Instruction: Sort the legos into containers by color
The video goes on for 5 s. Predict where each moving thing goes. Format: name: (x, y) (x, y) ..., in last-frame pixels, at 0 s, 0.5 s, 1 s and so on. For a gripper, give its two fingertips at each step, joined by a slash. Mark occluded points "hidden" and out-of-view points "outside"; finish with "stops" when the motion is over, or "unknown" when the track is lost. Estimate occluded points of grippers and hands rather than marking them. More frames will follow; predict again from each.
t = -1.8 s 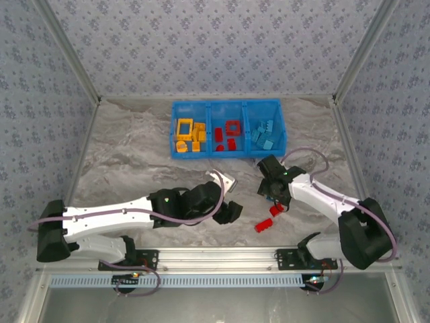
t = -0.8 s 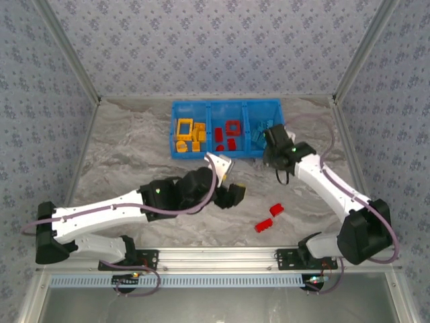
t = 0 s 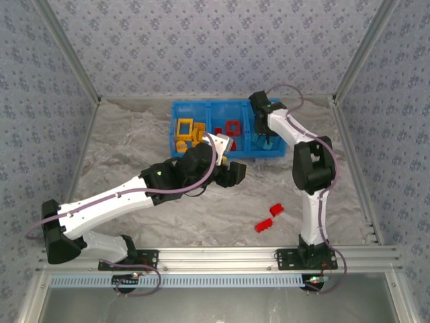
long red lego brick: (263, 225) (263, 225) (263, 225) hidden hidden hidden hidden (238, 142) stops
robot's left gripper: (226, 160)/(243, 167) (228, 164)/(245, 171) (246, 201)/(259, 213) (257, 222)/(266, 237) (261, 224)/(264, 229) (237, 169)/(241, 172) (227, 130)/(232, 130) (235, 140)/(239, 139) (232, 144)/(241, 141) (235, 151)/(247, 152) (223, 212)/(234, 224)
robot's right gripper: (268, 131)/(274, 131) (264, 132)/(276, 132) (276, 128)/(289, 130) (293, 188)/(306, 193) (301, 203)/(313, 209) (282, 184)/(293, 188) (243, 170)/(255, 169) (247, 167)/(259, 167) (250, 170)/(262, 171) (270, 199)/(284, 206) (269, 203)/(280, 214)

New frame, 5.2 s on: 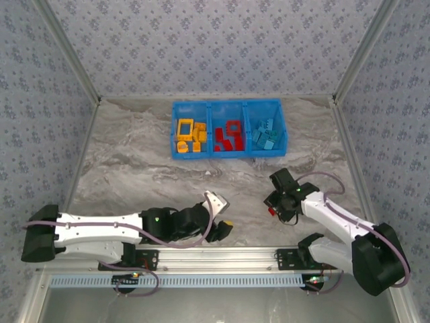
short red lego brick: (275, 210) hidden hidden hidden hidden (218, 123) stops
robot's left gripper: (219, 211)/(231, 223) (200, 182)/(215, 190) (203, 139)/(222, 144) (207, 136)/(225, 142) (207, 135)/(225, 142) (191, 140)/(210, 144) (169, 166)/(188, 169) (128, 159)/(154, 152) (111, 168)/(135, 161) (115, 159)/(138, 155) (115, 157)/(138, 152)
robot's right gripper: (269, 204)/(278, 213) (250, 171)/(256, 173) (223, 120)/(229, 121) (217, 120)/(223, 121) (217, 120)/(226, 122) (231, 109)/(239, 112) (272, 172)/(289, 174) (296, 158)/(323, 167) (302, 167)/(326, 175) (298, 156)/(321, 162) (290, 149)/(313, 153)

